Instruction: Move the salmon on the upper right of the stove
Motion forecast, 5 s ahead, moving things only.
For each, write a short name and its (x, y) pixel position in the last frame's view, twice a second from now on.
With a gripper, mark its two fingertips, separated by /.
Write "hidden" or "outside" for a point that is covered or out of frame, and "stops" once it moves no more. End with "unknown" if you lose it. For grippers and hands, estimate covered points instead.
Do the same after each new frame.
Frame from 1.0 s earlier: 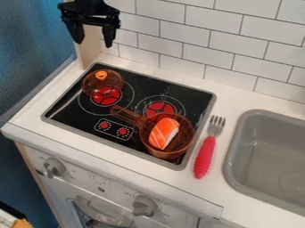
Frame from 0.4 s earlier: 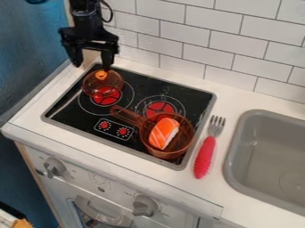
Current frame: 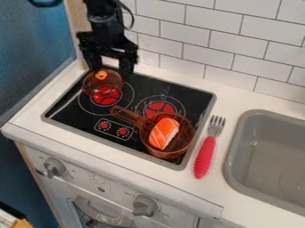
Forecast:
salmon sushi piece: (164, 133) (164, 133) (164, 133) (164, 133) (162, 132) (159, 127) (155, 103) (174, 78) (176, 82) (182, 90) (185, 94)
black robot gripper: (96, 73)/(126, 79) (126, 102)/(154, 113) (141, 116)/(168, 130) (150, 125)/(176, 140) (150, 126)/(173, 139) (149, 123)/(170, 134) (145, 99)/(166, 110) (164, 77)/(184, 86) (166, 82)/(186, 90) (173, 90)/(192, 99) (176, 94)/(196, 104)

